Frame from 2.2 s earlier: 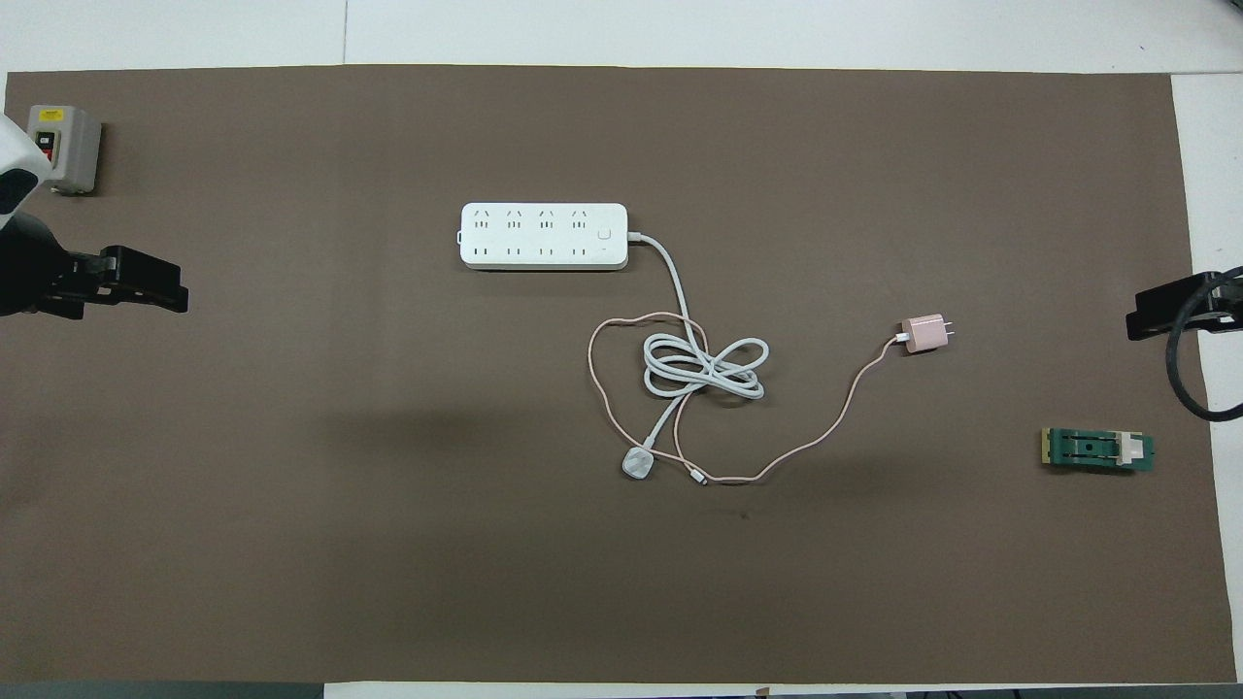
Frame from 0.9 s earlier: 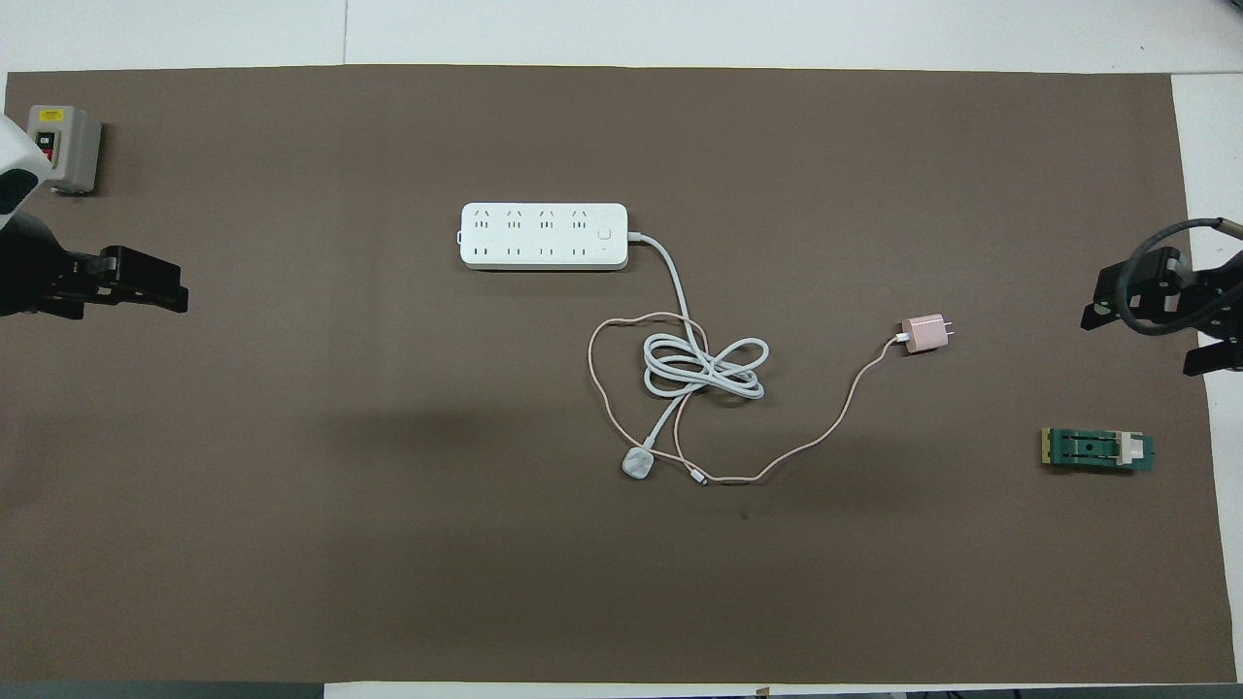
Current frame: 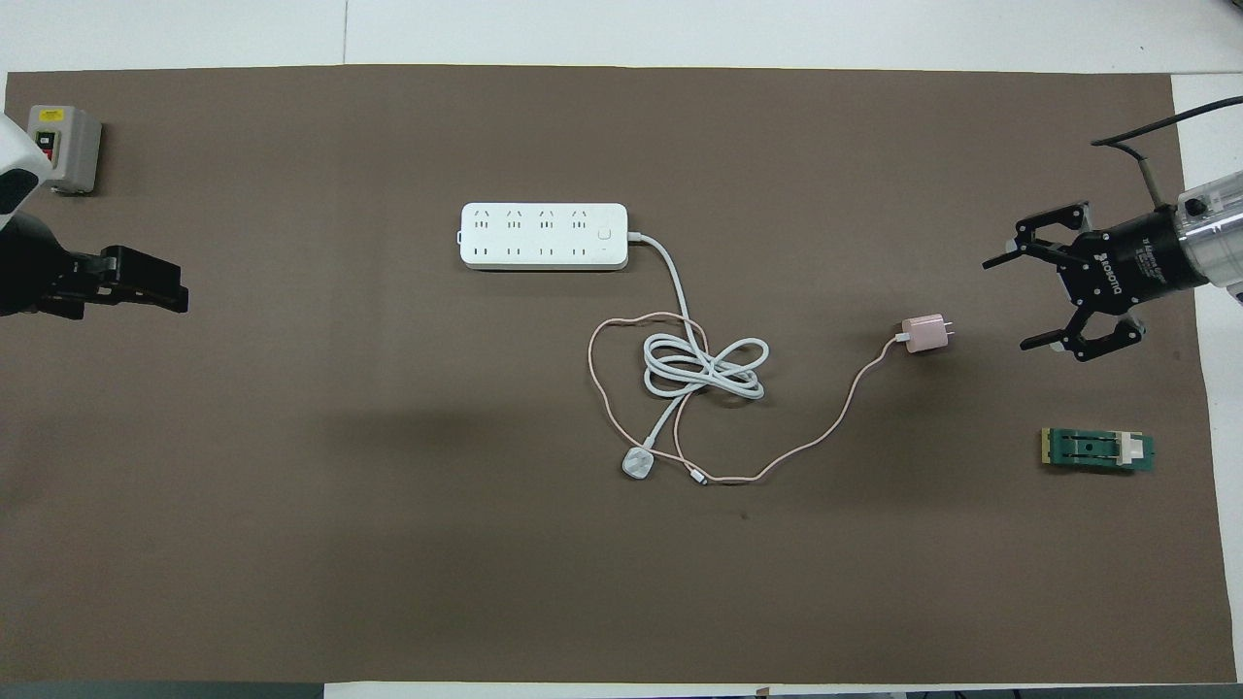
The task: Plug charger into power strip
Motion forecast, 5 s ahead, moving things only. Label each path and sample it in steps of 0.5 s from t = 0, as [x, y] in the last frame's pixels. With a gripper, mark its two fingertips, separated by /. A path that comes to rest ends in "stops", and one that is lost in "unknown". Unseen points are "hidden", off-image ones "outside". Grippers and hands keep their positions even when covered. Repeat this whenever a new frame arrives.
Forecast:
pink charger: [926, 334] [926, 334] [926, 334] [926, 334] [926, 334] [922, 324] [908, 305] [877, 282] [796, 273] [656, 260] [606, 268]
robot's left gripper: [177, 300]/[78, 308] [177, 300]/[78, 308] [177, 300]/[78, 308] [177, 300]/[78, 308] [177, 300]/[78, 308] [177, 300]/[78, 308] [177, 300]/[78, 308] [177, 300]/[78, 308] [177, 300]/[78, 308] [177, 300]/[78, 308] [200, 280]/[109, 292]
robot's right gripper: [1023, 340]/[987, 266] [961, 344]/[935, 275] [944, 351]/[919, 285] [938, 360]/[913, 297] [933, 354]/[915, 301] [926, 339]/[915, 307] [914, 316]/[903, 282] [892, 301]/[878, 262] [805, 301]/[792, 257] [663, 285]/[657, 238] [613, 292]/[608, 244]

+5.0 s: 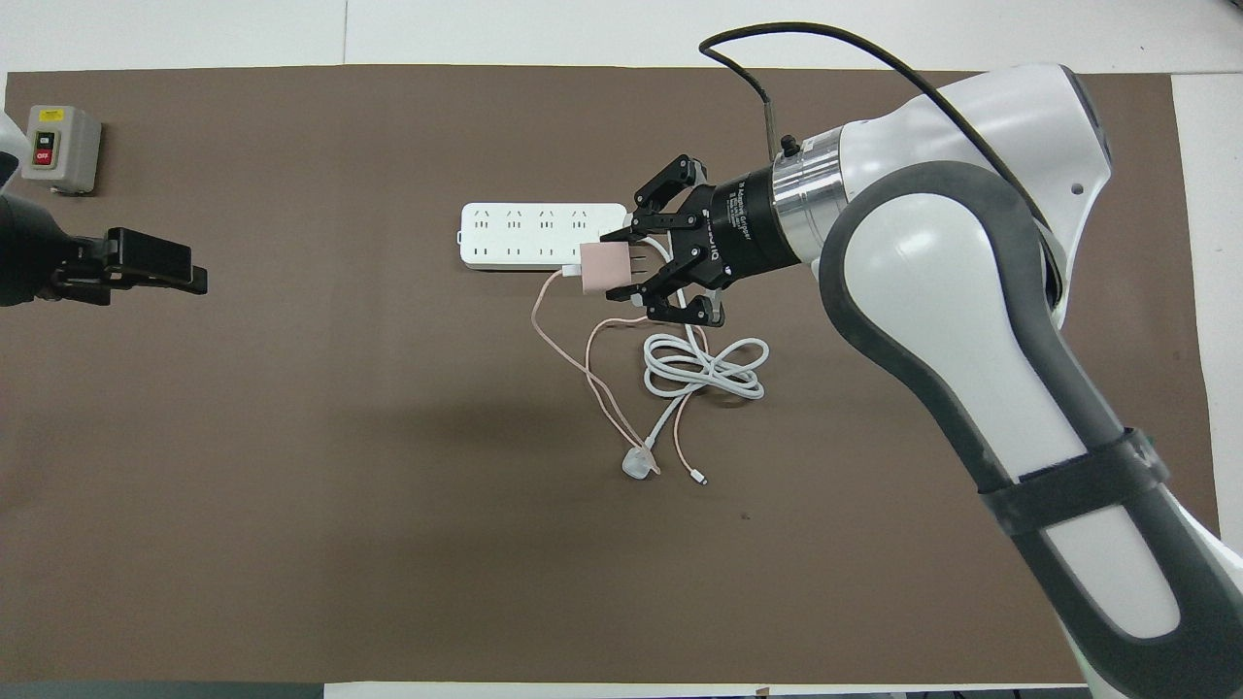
pink charger: [606, 268] [602, 264] [572, 271] [553, 265] [531, 264] [515, 272] stops
robot's left gripper: [196, 281]/[104, 293] [269, 266]/[229, 295] [350, 230]/[349, 273] [411, 228]/[428, 266] [447, 229]/[464, 257] [460, 236]/[477, 259] [467, 242]/[484, 264] [479, 254]/[495, 273] [478, 264]/[492, 283] [482, 262]/[494, 281] [488, 258]/[497, 278]
robot's right gripper: [614, 292]/[608, 244] [610, 288]/[607, 243] [575, 298]/[572, 255] [559, 287]/[558, 242] [542, 281]/[541, 237] [523, 294]/[521, 250] stops

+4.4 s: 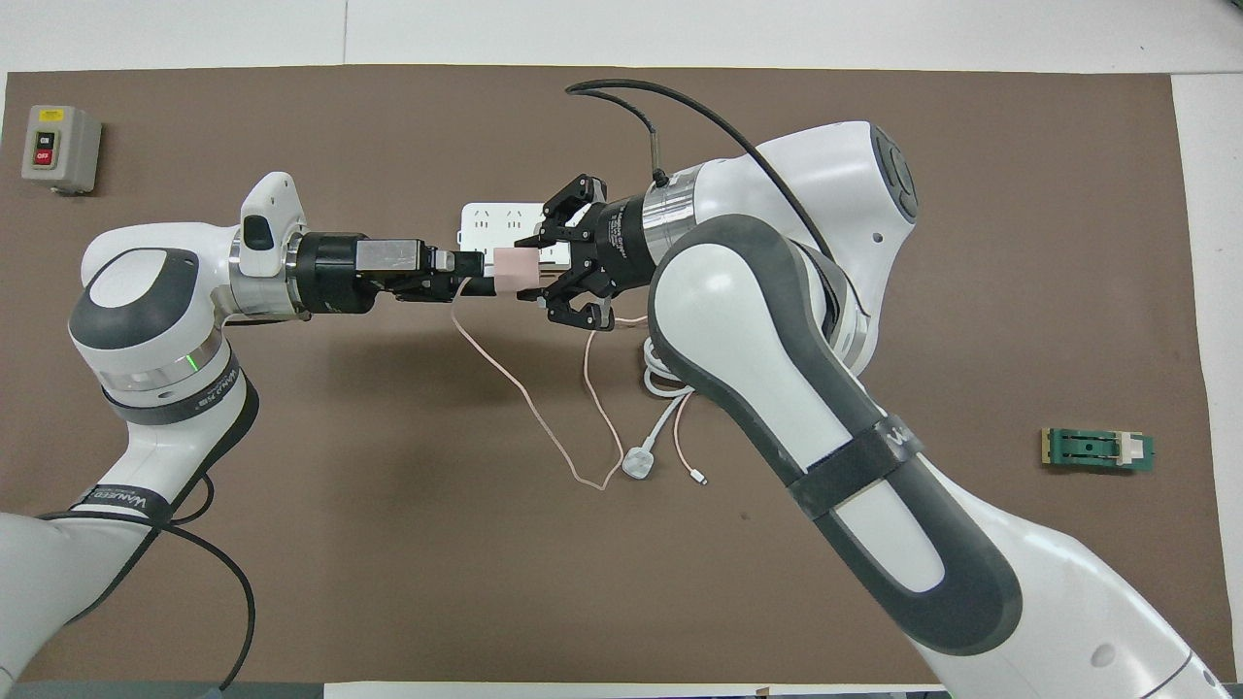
pink charger: [517, 270] [516, 269] [515, 268] [515, 266] [511, 261] [477, 223] [429, 231] [369, 221] [356, 194] [324, 179] [261, 177]
robot's left gripper: [480, 262]/[492, 281] [487, 258]/[496, 278] [509, 266]/[513, 279] [517, 271]/[519, 277] [514, 265]/[515, 272] [480, 220]/[476, 230] [436, 235]/[424, 244] [366, 228]/[345, 233] [359, 209]/[334, 210] [335, 175]/[310, 180] [267, 174]/[246, 190]
robot's right gripper: [525, 293]/[523, 248] [523, 291]/[521, 247] [523, 291]/[521, 247] [523, 290]/[522, 246] [532, 304]/[534, 218] [576, 248]/[585, 159] [695, 216]/[699, 118] [802, 261]/[762, 173] [953, 265]/[870, 226] [1150, 257]/[1046, 266] outside/[1128, 324]

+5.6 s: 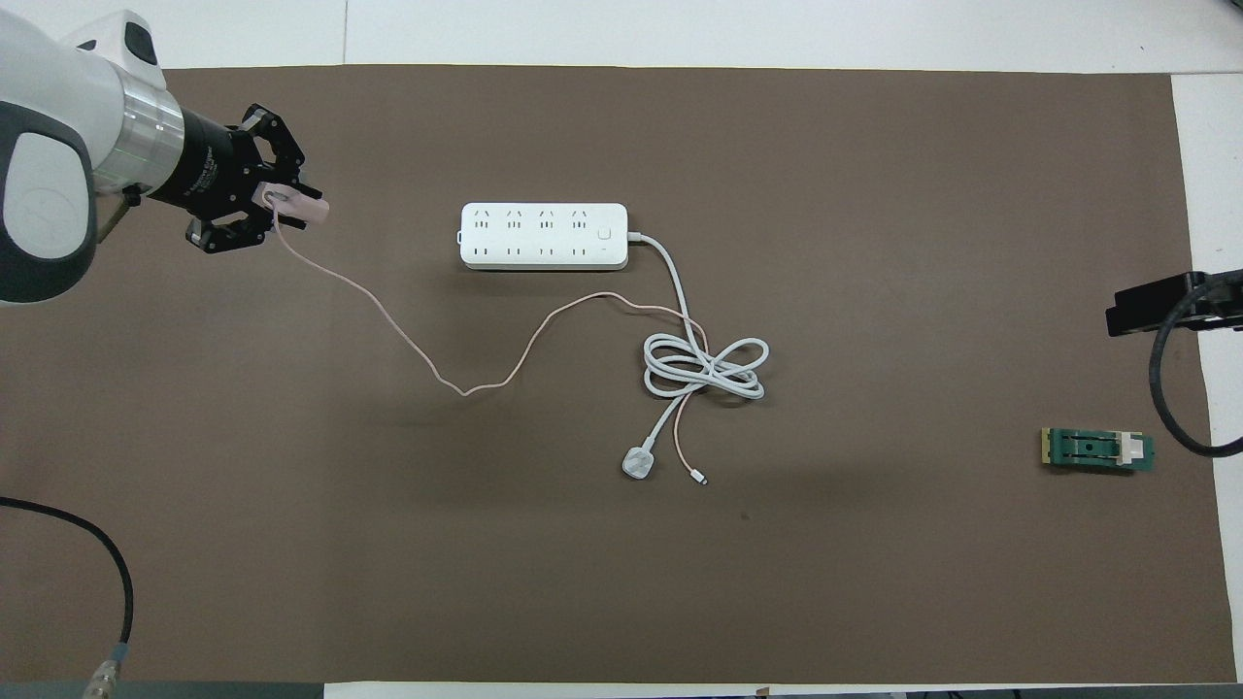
pink charger: [299, 204] [295, 204] [330, 214] [389, 242] [430, 238] [443, 228] [464, 230] [471, 228] [473, 226] stops
robot's left gripper: [309, 193]/[295, 218] [302, 194]/[294, 222] [336, 200]/[333, 229] [396, 234]/[397, 261] [437, 227]/[439, 252] [444, 222]/[447, 246] [465, 225]/[468, 248] [469, 224]/[472, 247] [469, 222]/[472, 244] [471, 216]/[474, 239] [480, 221]/[483, 243]

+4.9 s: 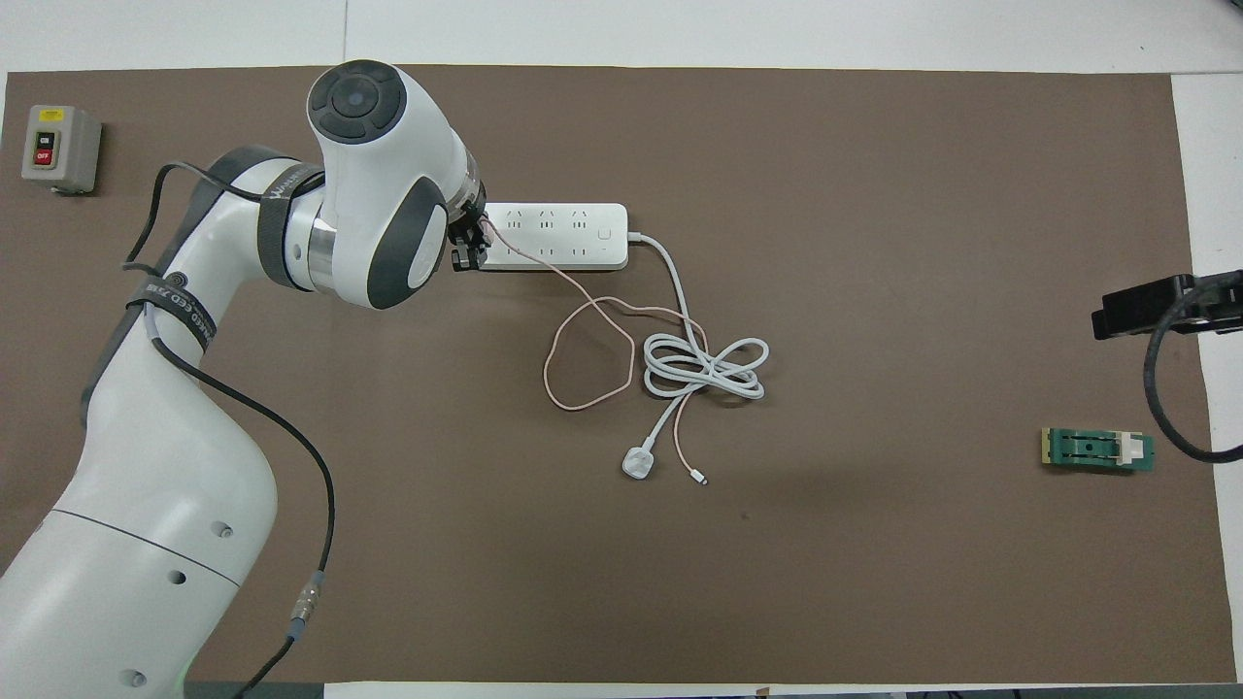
robot's left gripper: [479, 219]/[481, 242] [478, 221]/[480, 243] [479, 222]/[480, 244] [480, 225]/[481, 248] [481, 228]/[480, 251] [484, 236]/[483, 258] [484, 236]/[483, 258] [485, 237]/[484, 260] [485, 237]/[484, 260] [477, 220]/[475, 259] [443, 195]/[438, 249]

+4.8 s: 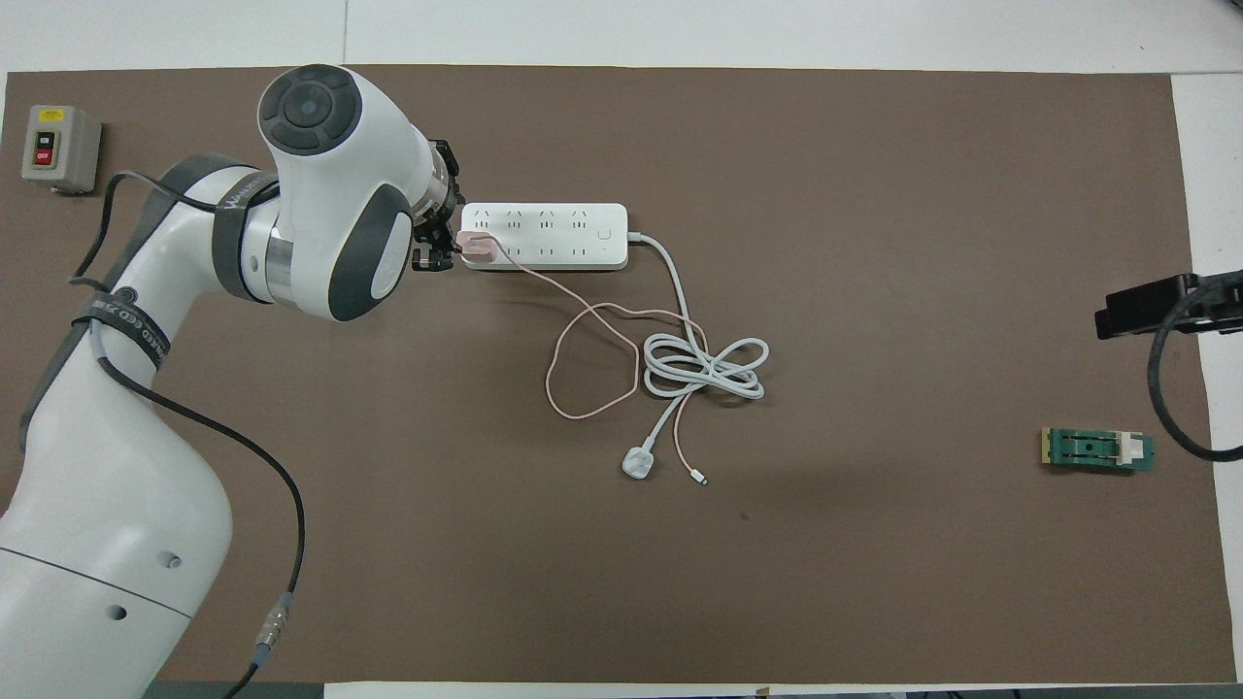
robot's left gripper: [455, 201]/[453, 247] [428, 201]/[414, 255] [336, 205]/[291, 253] [237, 228]/[170, 250] [235, 245]/[137, 252] [223, 248]/[122, 245] [179, 270]/[74, 270] [145, 273]/[39, 278] stops

